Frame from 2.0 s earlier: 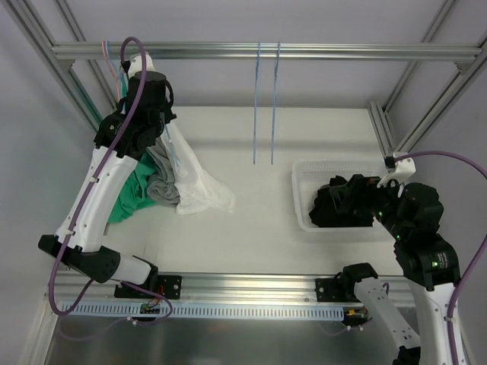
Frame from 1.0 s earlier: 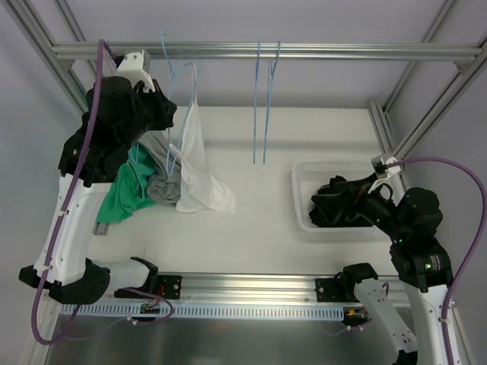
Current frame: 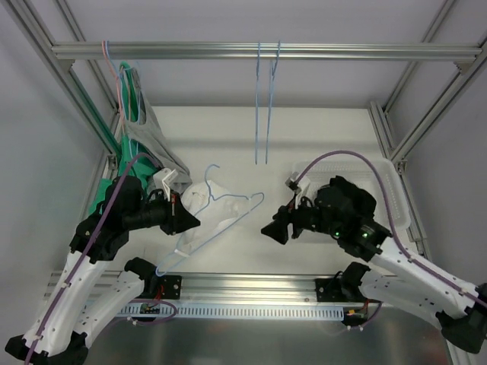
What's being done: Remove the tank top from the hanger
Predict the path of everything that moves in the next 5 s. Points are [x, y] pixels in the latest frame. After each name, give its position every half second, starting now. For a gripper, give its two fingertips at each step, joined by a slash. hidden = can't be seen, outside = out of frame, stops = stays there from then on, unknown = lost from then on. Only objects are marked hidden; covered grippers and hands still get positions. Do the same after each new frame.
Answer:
white tank top: [208, 213] [210, 218] [217, 220] [229, 233] [229, 241] [225, 231] [230, 235] stops
light blue wire hanger: [210, 221] [213, 230] [215, 227] [217, 218] [219, 155] [188, 79] [168, 83] [180, 141] [198, 147] [219, 118] [238, 98]
robot's left gripper: [200, 220]/[200, 220] [204, 230]/[204, 231] [204, 229]/[204, 229] [198, 229]/[198, 230] [201, 170]/[201, 171] [182, 117]/[182, 118] [158, 121]/[158, 122] [169, 160]/[170, 160] [186, 166]/[187, 166] [216, 122]/[216, 122] [234, 93]/[234, 93]
robot's right gripper: [262, 229]/[273, 217] [254, 217]/[263, 211] [264, 206]/[264, 206] [303, 181]/[303, 181] [284, 196]/[284, 196] [276, 220]/[276, 220] [278, 226]/[278, 226] [257, 236]/[270, 226] [267, 233]/[284, 219] [271, 234]/[290, 220] [273, 234]/[292, 220]

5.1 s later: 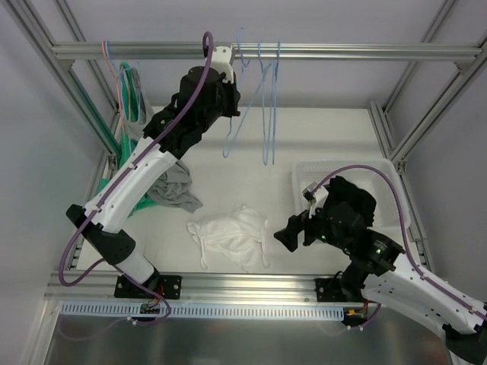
white tank top: [230, 235] [230, 235] [230, 235] [230, 235] [230, 235] [230, 235] [230, 235] [229, 235] [224, 237] [254, 228] [304, 207]
light blue wire hanger: [243, 95] [244, 100] [238, 101] [239, 101] [240, 101] [237, 101] [238, 101] [237, 101] [240, 101] [234, 101] [235, 101]
robot's left gripper: [239, 94]/[239, 94] [242, 104]/[242, 104] [231, 104]/[232, 104] [235, 105]/[236, 105] [240, 105]/[241, 105] [215, 113]/[246, 121] [170, 130]/[204, 134] [149, 175]/[180, 178] [162, 187]/[191, 192] [164, 190]/[193, 195] [151, 190]/[181, 192]
robot's right gripper: [275, 234]/[293, 220] [276, 238]/[294, 224] [274, 238]/[292, 224] [273, 240]/[291, 226] [270, 240]/[287, 227] [267, 240]/[285, 227] [253, 245]/[272, 229] [225, 243]/[242, 223] [222, 237]/[225, 233] [250, 228]/[251, 228] [315, 203]/[315, 203]

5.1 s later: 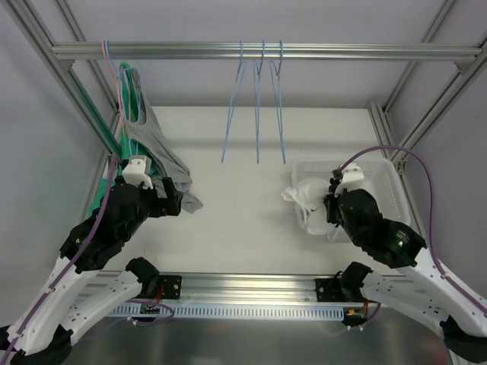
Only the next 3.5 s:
white tank top: [315, 203] [351, 167] [345, 194] [348, 192] stops
robot's left gripper: [151, 191]/[181, 192] [151, 194]/[181, 195] [150, 194]/[180, 195] [152, 194]/[182, 194] [150, 180]/[179, 173] [137, 192]/[167, 186] [136, 198]/[165, 191] [135, 199]/[165, 193]
robot's right gripper: [327, 198]/[327, 198] [366, 163]/[366, 163] [352, 199]/[353, 199] [354, 181]/[373, 191] [351, 174]/[383, 180] [370, 213]/[406, 216] [370, 217]/[406, 221] [369, 218]/[404, 223]

